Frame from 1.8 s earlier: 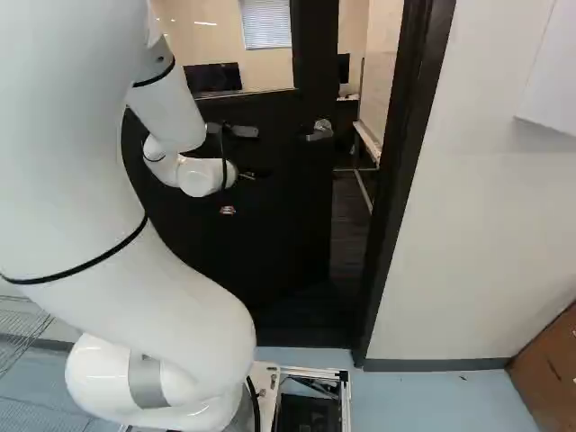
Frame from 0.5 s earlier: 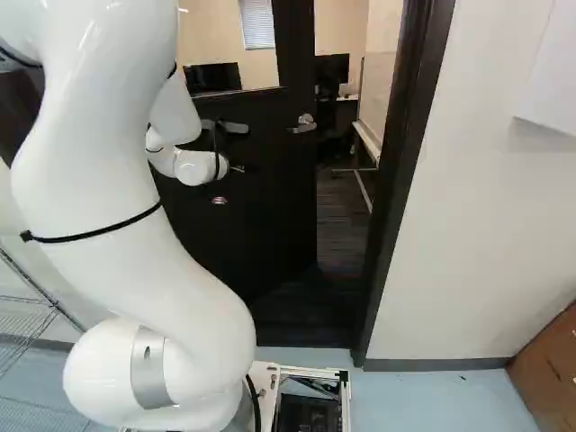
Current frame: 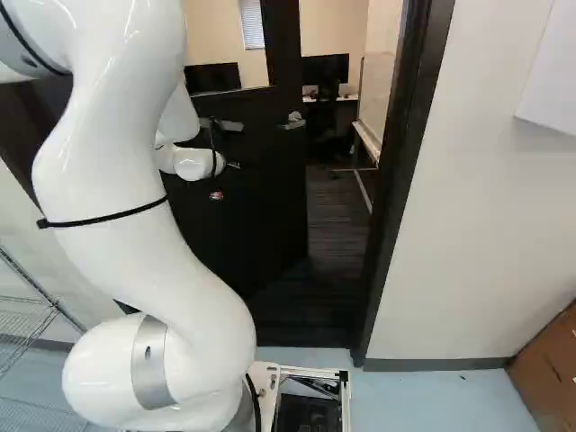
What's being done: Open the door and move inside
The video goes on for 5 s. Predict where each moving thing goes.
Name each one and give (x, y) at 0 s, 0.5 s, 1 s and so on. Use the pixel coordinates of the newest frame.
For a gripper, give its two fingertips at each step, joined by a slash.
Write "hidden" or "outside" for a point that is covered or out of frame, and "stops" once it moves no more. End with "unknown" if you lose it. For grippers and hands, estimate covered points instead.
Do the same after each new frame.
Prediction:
dark wooden door with window: (197, 136) (191, 134) (184, 133) (179, 132) (174, 131) (167, 130) (160, 129) (152, 128) (142, 128) (135, 128) (129, 128)
black two-finger gripper: (209, 144)/(253, 162) (203, 142)/(247, 160) (198, 142)/(240, 159) (193, 141)/(234, 158) (187, 141)/(228, 158) (180, 140)/(221, 157) (173, 139)/(214, 155) (166, 138)/(206, 153) stops

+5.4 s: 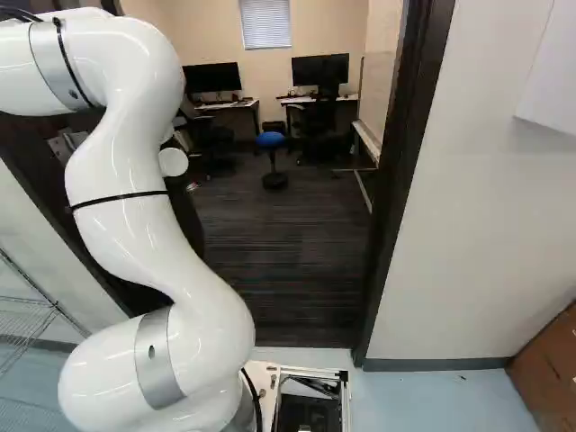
black two-finger gripper: (170, 138)/(211, 152) (181, 138)/(221, 152) (192, 138)/(233, 152) (204, 138)/(244, 152) (215, 138)/(256, 153) (223, 139)/(265, 154) (226, 139)/(269, 155) (227, 141)/(272, 158) (226, 147)/(277, 165) (223, 158)/(283, 178) (219, 165)/(285, 187)

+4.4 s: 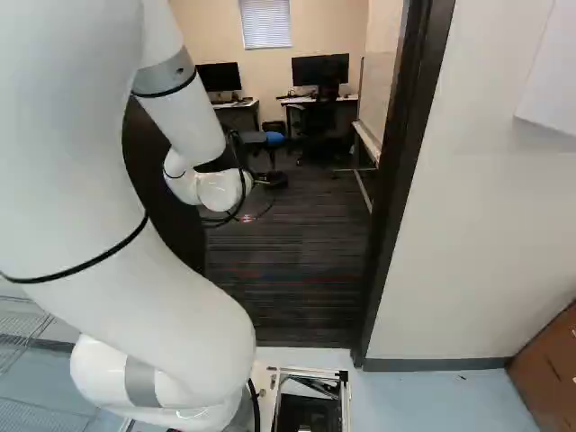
dark wooden door with window: (131, 128) (131, 128) (131, 128) (131, 128) (127, 130) (118, 137) (101, 151) (87, 168) (74, 190) (66, 206) (57, 223)
black two-finger gripper: (224, 157)/(283, 176) (220, 163)/(284, 185) (216, 170)/(286, 194) (212, 177)/(288, 203) stops

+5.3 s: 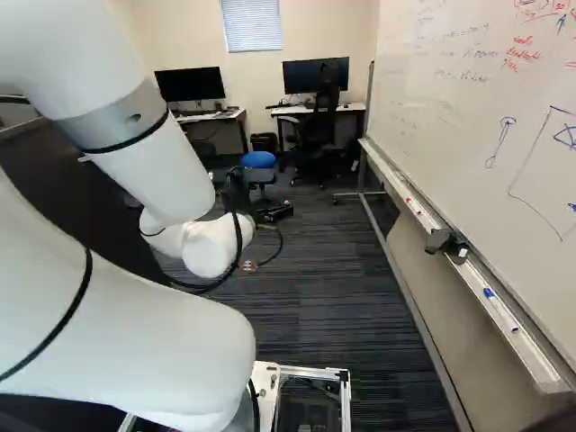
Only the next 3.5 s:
dark wooden door with window: (52, 232) (38, 250) (22, 270) hidden hidden hidden hidden hidden

